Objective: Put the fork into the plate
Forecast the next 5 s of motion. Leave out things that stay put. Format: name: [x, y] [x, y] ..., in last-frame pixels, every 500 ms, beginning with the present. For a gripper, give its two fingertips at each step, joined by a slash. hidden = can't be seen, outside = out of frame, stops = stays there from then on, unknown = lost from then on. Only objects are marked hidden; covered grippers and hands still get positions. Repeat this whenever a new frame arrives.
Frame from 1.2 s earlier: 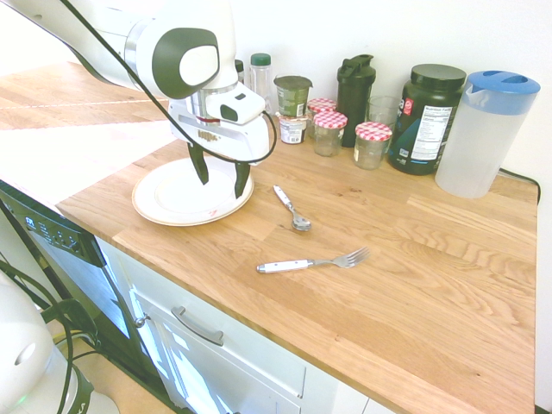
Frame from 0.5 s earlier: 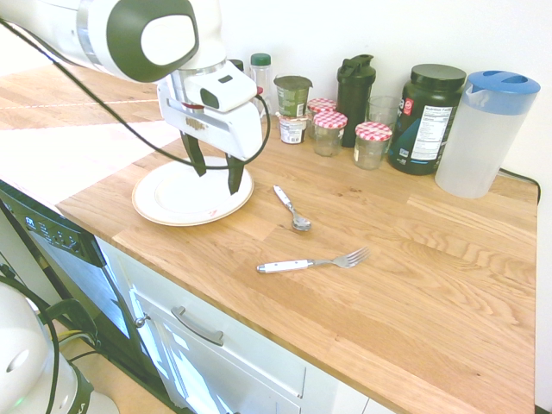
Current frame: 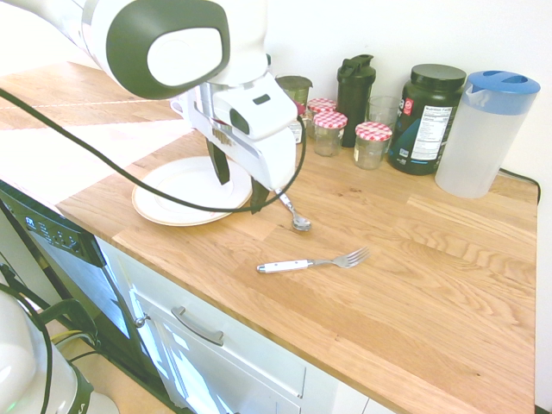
fork with white handle: [312, 262] [312, 262] [312, 262] [312, 262] [312, 262] [310, 258] [312, 245] [304, 208] [218, 164] [180, 167] [186, 177]
robot gripper: [223, 184]/[254, 213] [255, 220]/[284, 258] [265, 247]/[292, 284] [270, 257]/[293, 288] [272, 264]/[286, 283] [272, 266]/[279, 276] [280, 261]/[284, 267] [274, 227]/[278, 232] [189, 184]/[194, 188] [152, 185]/[158, 189] [159, 194]/[164, 198]

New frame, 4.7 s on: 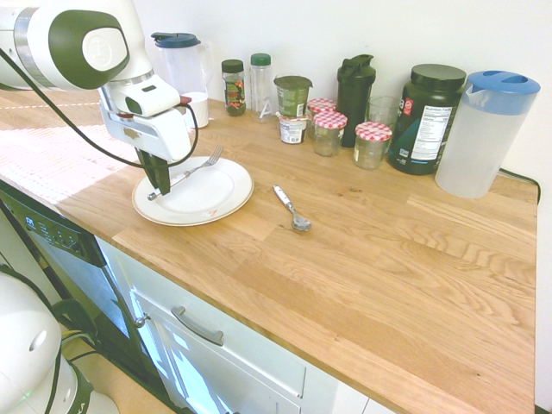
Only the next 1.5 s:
fork with white handle: [187, 173] [186, 180] [184, 186] [183, 191]
robot gripper: [160, 191]/[165, 195] [159, 196]/[164, 200] [158, 202]/[163, 206] [158, 205]/[163, 210]

